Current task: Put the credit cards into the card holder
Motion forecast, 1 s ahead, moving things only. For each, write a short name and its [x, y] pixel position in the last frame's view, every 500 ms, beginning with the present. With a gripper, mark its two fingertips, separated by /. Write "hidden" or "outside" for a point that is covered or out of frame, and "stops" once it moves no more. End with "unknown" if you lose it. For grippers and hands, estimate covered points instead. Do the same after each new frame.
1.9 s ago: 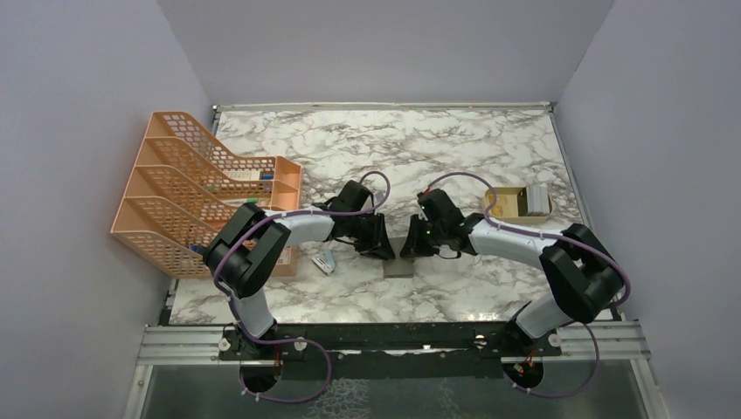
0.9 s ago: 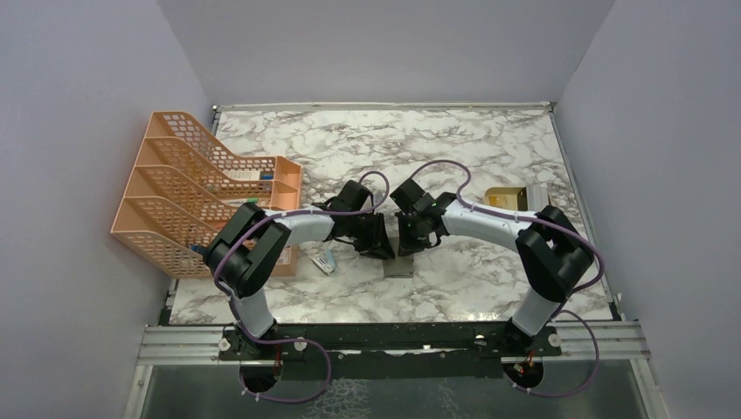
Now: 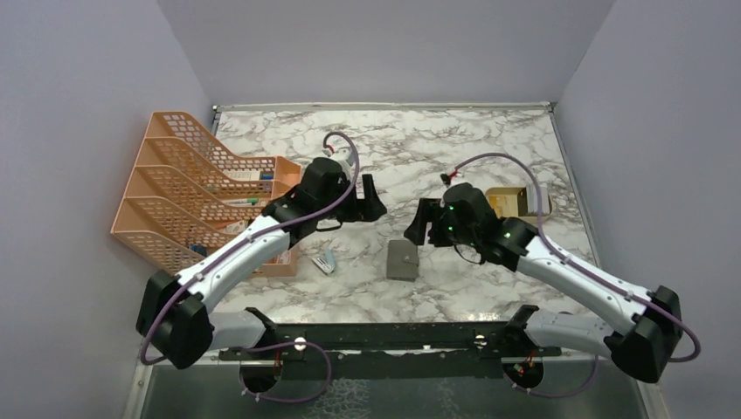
robot's left gripper: [359, 209]/[385, 209] [332, 185]/[363, 190] [325, 208]/[355, 212]
robot's right gripper: [406, 232]/[429, 232] [429, 204]/[459, 205] [433, 215]/[461, 216]

